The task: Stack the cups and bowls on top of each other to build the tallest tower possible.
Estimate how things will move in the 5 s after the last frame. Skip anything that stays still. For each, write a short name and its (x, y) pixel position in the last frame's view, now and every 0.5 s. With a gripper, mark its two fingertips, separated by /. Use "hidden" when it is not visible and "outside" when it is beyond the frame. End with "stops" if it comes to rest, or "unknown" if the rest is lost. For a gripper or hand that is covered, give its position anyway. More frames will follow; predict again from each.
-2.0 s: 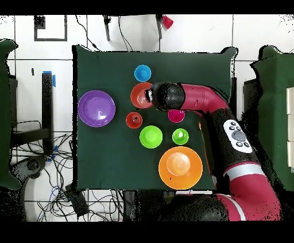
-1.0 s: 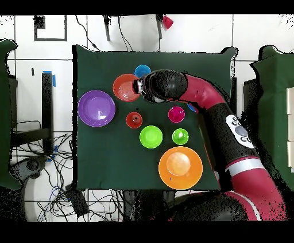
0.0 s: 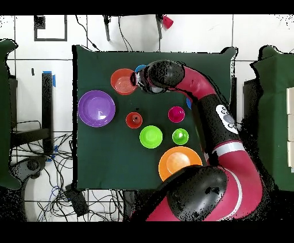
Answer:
red bowl: (124, 82) (116, 83) (113, 81) (114, 75) (120, 66) (122, 58) (119, 56) (120, 53) (124, 52) (130, 55) (135, 58)
gripper: (136, 80)/(136, 80) (129, 82)/(129, 82) (127, 76)/(127, 76) (130, 72)/(130, 72) (138, 59)/(138, 59) (139, 53)/(139, 53) (134, 51)/(134, 51) (135, 49)/(135, 49) (138, 47)/(138, 47) (143, 50)/(143, 50) (149, 54)/(149, 54)

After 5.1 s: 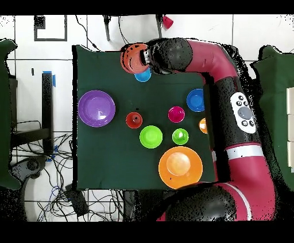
red bowl: (136, 58) (137, 56) (137, 57) (137, 56) (139, 55) (141, 56) (142, 58) (144, 60) (144, 61) (140, 63) (133, 65)
gripper: (150, 53)/(150, 53) (152, 52)/(152, 52) (152, 52)/(152, 52) (152, 52)/(152, 52) (154, 50)/(154, 50) (155, 52)/(155, 52) (156, 54)/(156, 54) (158, 56)/(158, 56) (159, 57)/(159, 57) (154, 60)/(154, 60) (147, 61)/(147, 61)

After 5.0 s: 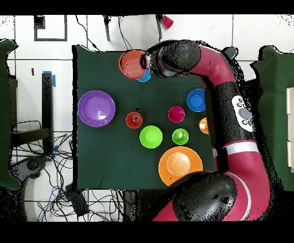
red bowl: (133, 65) (130, 66) (130, 65) (131, 63) (131, 65) (132, 69) (137, 63) (141, 53) (147, 44) (147, 45) (138, 54)
gripper: (147, 61)/(147, 61) (143, 63)/(143, 63) (142, 64)/(142, 64) (143, 60)/(143, 60) (144, 62)/(144, 62) (145, 67)/(145, 67) (151, 63)/(151, 63) (156, 52)/(156, 52) (162, 40)/(162, 40) (162, 41)/(162, 41) (152, 49)/(152, 49)

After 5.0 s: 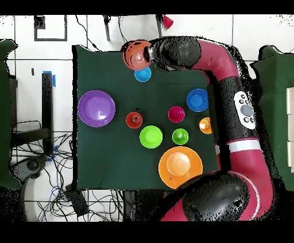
red bowl: (137, 55) (135, 63) (138, 65) (136, 65) (136, 64) (136, 63) stops
gripper: (151, 50)/(151, 50) (148, 58)/(148, 58) (151, 60)/(151, 60) (149, 59)/(149, 59) (149, 59)/(149, 59) (149, 59)/(149, 59) (150, 58)/(150, 58) (150, 58)/(150, 58) (150, 56)/(150, 56) (148, 58)/(148, 58) (148, 58)/(148, 58)

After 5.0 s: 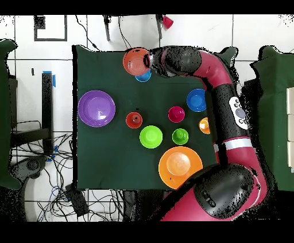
red bowl: (136, 61) (137, 61) (138, 62) (139, 63) (141, 64) (141, 64) (144, 66) (147, 69) (150, 73) (148, 79) (149, 83)
gripper: (148, 58)/(148, 58) (148, 58)/(148, 58) (149, 58)/(149, 58) (151, 60)/(151, 60) (154, 59)/(154, 59) (154, 60)/(154, 60) (156, 61)/(156, 61) (161, 65)/(161, 65) (163, 68)/(163, 68) (162, 74)/(162, 74) (160, 80)/(160, 80)

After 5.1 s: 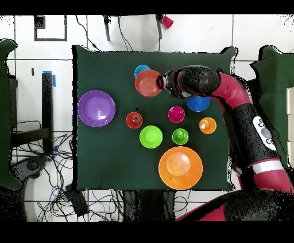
red bowl: (149, 83) (146, 81) (140, 80) (135, 78) (130, 78) (128, 75) (130, 70) (132, 69) stops
gripper: (160, 80)/(160, 80) (157, 78)/(157, 78) (151, 75)/(151, 75) (145, 73)/(145, 73) (140, 74)/(140, 74) (139, 71)/(139, 71) (142, 66)/(142, 66) (143, 65)/(143, 65) (143, 65)/(143, 65) (144, 66)/(144, 66) (146, 66)/(146, 66)

